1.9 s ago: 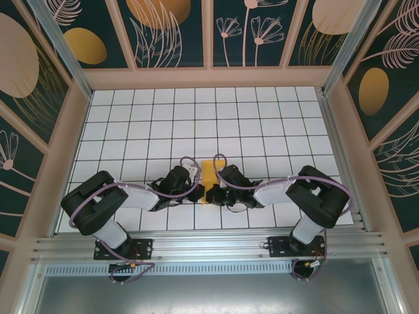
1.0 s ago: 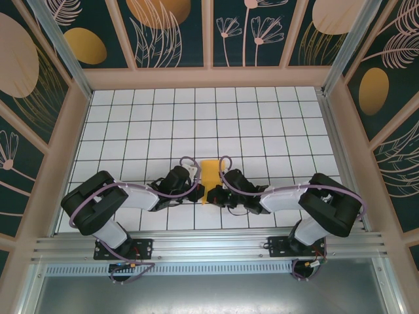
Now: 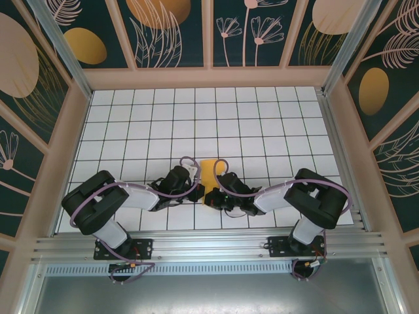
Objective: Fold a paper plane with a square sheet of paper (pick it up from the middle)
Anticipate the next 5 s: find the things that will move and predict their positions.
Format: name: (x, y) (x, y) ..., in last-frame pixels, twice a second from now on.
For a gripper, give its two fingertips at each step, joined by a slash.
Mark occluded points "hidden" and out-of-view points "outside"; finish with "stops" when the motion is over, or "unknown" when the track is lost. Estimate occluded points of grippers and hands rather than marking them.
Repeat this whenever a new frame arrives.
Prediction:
robot's left gripper: (204, 190)/(204, 190) (204, 190)/(204, 190) (204, 190)/(205, 190) (205, 189)/(205, 189) (205, 189)/(205, 189) (205, 189)/(205, 189) (205, 189)/(205, 189) (204, 189)/(204, 189) (199, 177)/(205, 178) (208, 183)/(208, 184) (204, 184)/(204, 184)
robot's right gripper: (205, 201)/(205, 201) (202, 202)/(203, 203) (209, 191)/(209, 191) (214, 188)/(214, 188) (218, 181)/(218, 181) (221, 176)/(222, 177) (224, 179)/(224, 179) (221, 179)/(221, 179) (220, 179)/(221, 179) (224, 170)/(227, 172) (223, 176)/(229, 179)

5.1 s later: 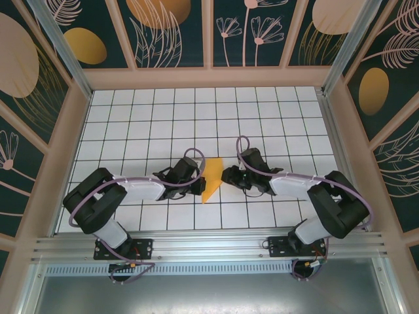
robot's left gripper: (204, 185)/(204, 185) (204, 185)/(204, 185) (204, 185)/(204, 185) (204, 185)/(204, 185) (201, 186)/(203, 187) (195, 179)/(203, 181) (197, 192)/(206, 195) (201, 191)/(209, 194) (203, 190)/(207, 192) stops
robot's right gripper: (223, 177)/(228, 180) (220, 178)/(226, 181) (219, 177)/(224, 180) (215, 175)/(220, 178) (212, 177)/(215, 178) (213, 177)/(213, 177) stops

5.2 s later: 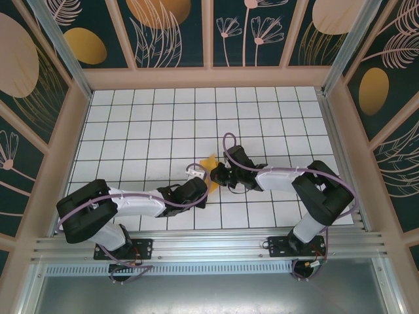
orange folded paper sheet: (209, 177) (208, 177) (206, 179) (204, 181) (202, 182) stops
robot's left gripper: (202, 192)/(204, 192) (202, 193)/(203, 193) (199, 194)/(199, 194) (196, 196)/(196, 196) (195, 196)/(195, 196) stops
robot's right gripper: (210, 177)/(211, 177) (209, 177)/(211, 178) (210, 170)/(217, 173) (209, 185)/(211, 186) (205, 187)/(206, 187) (205, 186)/(206, 186) (205, 186)/(206, 186) (205, 186)/(206, 186) (204, 185)/(205, 185) (194, 180)/(195, 180) (193, 181)/(194, 181)

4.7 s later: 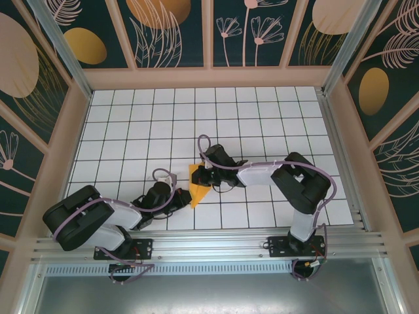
robot's left gripper: (192, 196)/(192, 196) (192, 196)/(193, 195) (191, 195)/(194, 194) (191, 197)/(194, 196) (193, 196)/(195, 195) (195, 196)/(195, 196) (197, 196)/(197, 196) (198, 195)/(199, 195) (196, 191)/(199, 191) stops
robot's right gripper: (192, 181)/(193, 181) (194, 182)/(194, 182) (194, 182)/(195, 182) (194, 182)/(195, 182) (194, 182)/(195, 182) (194, 182)/(195, 182) (198, 175)/(201, 176) (206, 184)/(210, 185) (208, 185)/(211, 185) (207, 186)/(209, 187) (206, 187)/(208, 188)

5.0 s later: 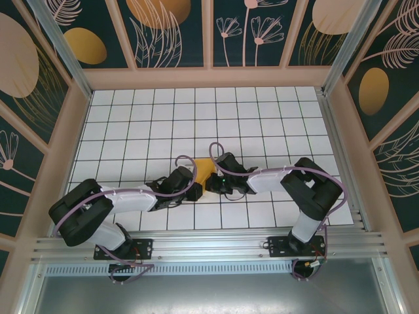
orange folded paper sheet: (204, 175) (204, 175) (200, 178) (198, 181) (197, 183) (197, 183) (197, 183) (197, 183) (197, 183) (195, 182) (194, 182)
robot's left gripper: (197, 190)/(201, 190) (199, 188)/(200, 188) (196, 191)/(197, 191) (193, 195)/(194, 195) (192, 196)/(193, 195) (192, 196)/(192, 196) (189, 195)/(193, 194) (189, 192)/(192, 190) (190, 192)/(190, 192) stops
robot's right gripper: (206, 187)/(208, 188) (206, 187)/(208, 187) (205, 186)/(207, 186) (201, 181)/(203, 181) (193, 177)/(194, 177) (192, 179)/(194, 179) (191, 180)/(193, 180) (190, 180)/(192, 180) (190, 180)/(192, 181) (193, 182)/(195, 182) (197, 189)/(199, 189)

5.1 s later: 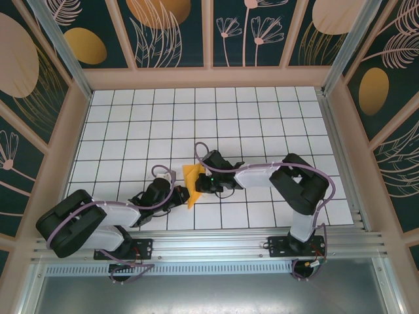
robot's left gripper: (189, 192)/(189, 192) (188, 191)/(189, 191) (188, 192)/(189, 192) (189, 191)/(189, 191) (189, 191)/(191, 191) (189, 195)/(192, 194) (192, 197)/(192, 197) (191, 195)/(191, 195) (196, 195)/(196, 195) (193, 196)/(196, 196) (178, 188)/(182, 186)
robot's right gripper: (198, 189)/(199, 189) (198, 188)/(199, 188) (198, 187)/(199, 187) (192, 182)/(193, 182) (191, 181)/(193, 181) (192, 181)/(193, 181) (192, 181)/(193, 181) (191, 178)/(193, 178) (192, 181)/(194, 182) stops

